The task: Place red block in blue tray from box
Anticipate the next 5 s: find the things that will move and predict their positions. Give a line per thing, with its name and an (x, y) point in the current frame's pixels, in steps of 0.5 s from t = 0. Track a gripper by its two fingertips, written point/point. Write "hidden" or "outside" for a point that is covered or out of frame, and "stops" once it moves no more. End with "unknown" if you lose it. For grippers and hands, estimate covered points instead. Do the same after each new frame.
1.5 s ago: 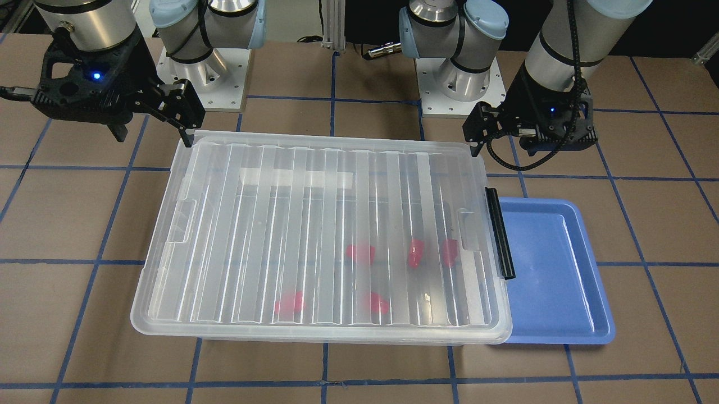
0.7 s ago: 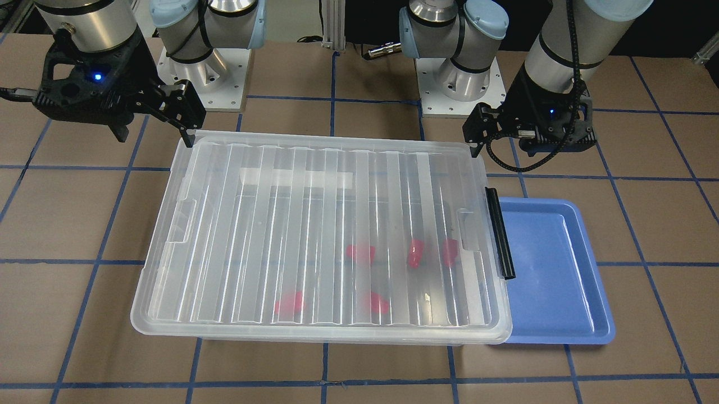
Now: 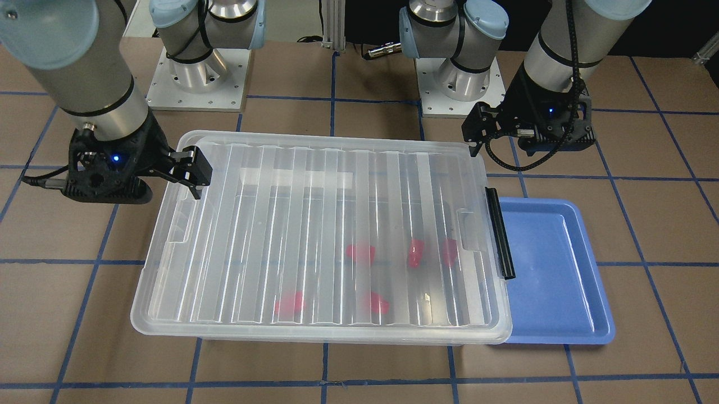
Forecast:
clear ribbed plastic lid: (325, 235) (325, 235) (325, 235) (321, 235) (303, 234) (280, 233) (249, 233) (220, 232) (203, 230) (188, 229) (181, 229)
robot's left gripper: (525, 154)/(475, 154) (526, 155)/(475, 155) (522, 163)/(472, 161) (518, 168)/(468, 167) (525, 169)/(474, 167) (526, 170)/(475, 169) (526, 173)/(476, 172) (521, 179)/(471, 177) (494, 197)/(445, 193) (474, 217)/(429, 212) (451, 230)/(414, 225)
robot's right gripper: (196, 191)/(138, 190) (179, 221)/(123, 223) (177, 229)/(126, 229) (174, 231)/(123, 231) (156, 232)/(104, 233) (132, 231)/(79, 234) (101, 229)/(47, 234) (69, 228)/(14, 234) (51, 226)/outside (35, 223)/outside (29, 222)/outside

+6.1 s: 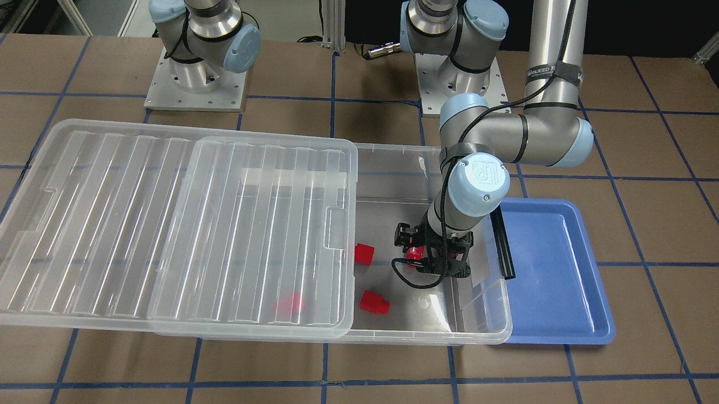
red block: (416, 254) (416, 254) (417, 253) (422, 251) (426, 248) (475, 237) (525, 228) (540, 241) (555, 254) (550, 266) (543, 270)
robot's left gripper: (438, 254)/(406, 250) (435, 255)/(404, 250) (432, 255)/(405, 251) (423, 256)/(412, 254) (429, 254)/(417, 253) (452, 229)/(438, 229) (537, 220)/(523, 221) (585, 232)/(573, 232) (566, 255)/(555, 255) (551, 268)/(541, 267) (548, 272)/(536, 271)
robot's right gripper: outside (60, 139)/outside (174, 143)/(113, 136) (188, 146)/(127, 139) (189, 147)/(127, 141) (189, 151)/(127, 145) stops

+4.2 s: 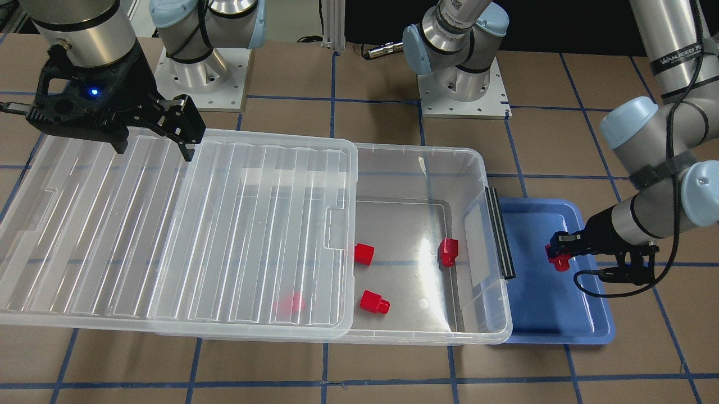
red block: (559, 258) (545, 269) stops
robot's left gripper: (559, 258)/(549, 257) (549, 271)/(538, 270) (551, 272)/(534, 270) (572, 265)/(536, 264) (594, 226)/(549, 225) (559, 176)/(507, 171) (521, 155)/(471, 148) (523, 151)/(472, 145) stops

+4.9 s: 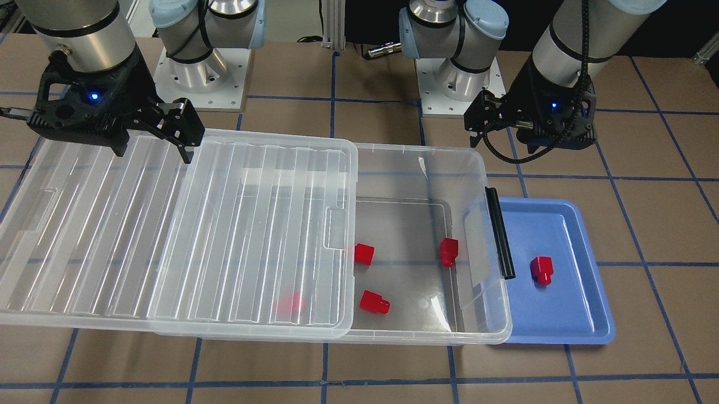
clear ribbed plastic lid: (175, 229) (175, 229) (175, 229) (175, 229) (175, 229) (181, 229) (202, 229) (236, 230) (275, 232) (295, 233) (315, 233)
robot's right gripper: (185, 158)/(124, 151) (101, 164)/(36, 160) outside outside (1, 183)/outside (21, 192)/outside (43, 194)/outside (77, 199)/(31, 198) (112, 205)/(66, 202) (133, 206)/(87, 203) (148, 205)/(101, 205)

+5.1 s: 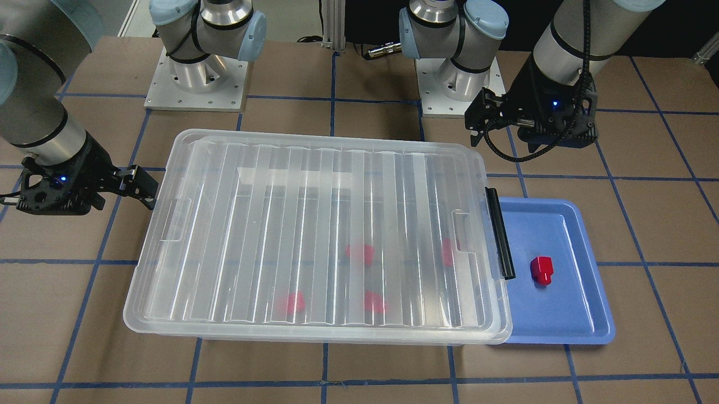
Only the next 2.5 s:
robot's right gripper: (152, 205)/(105, 205) (138, 207)/(87, 207) (122, 164)/(64, 163) (186, 136)/(128, 131) (207, 141)/(150, 135) (207, 141)/(149, 135)

